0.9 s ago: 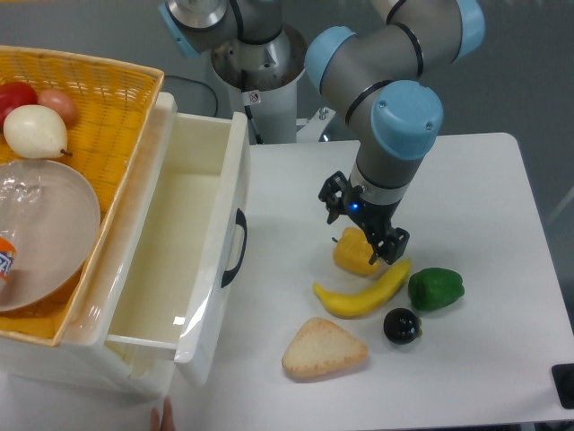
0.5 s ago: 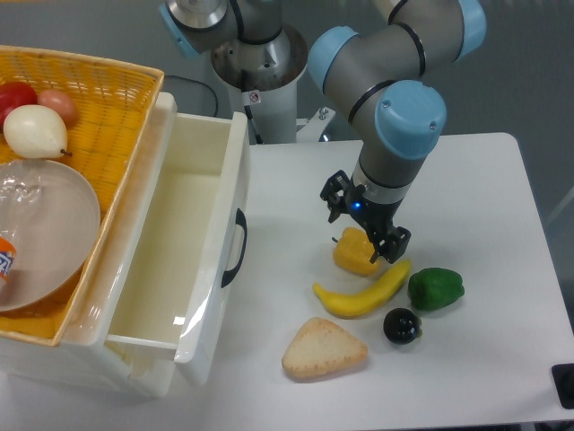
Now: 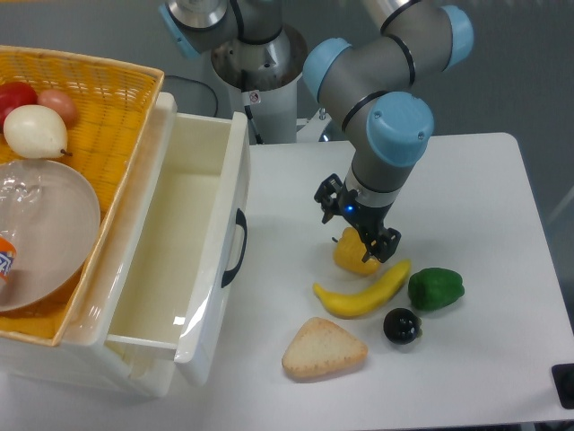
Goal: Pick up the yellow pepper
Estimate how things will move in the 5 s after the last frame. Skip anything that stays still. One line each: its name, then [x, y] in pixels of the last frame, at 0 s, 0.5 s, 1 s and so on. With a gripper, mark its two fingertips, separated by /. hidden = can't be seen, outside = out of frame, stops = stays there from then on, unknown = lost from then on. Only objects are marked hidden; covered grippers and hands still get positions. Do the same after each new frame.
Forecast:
gripper: [366, 257]/[329, 222] [364, 257]/[327, 223] [358, 263]/[333, 222] [369, 262]/[363, 217] [367, 275]/[371, 231] [361, 274]/[366, 231] [360, 271]/[366, 230] [359, 271]/[365, 229] [356, 270]/[361, 232] [360, 255]/[360, 254] [368, 257]/[368, 257]

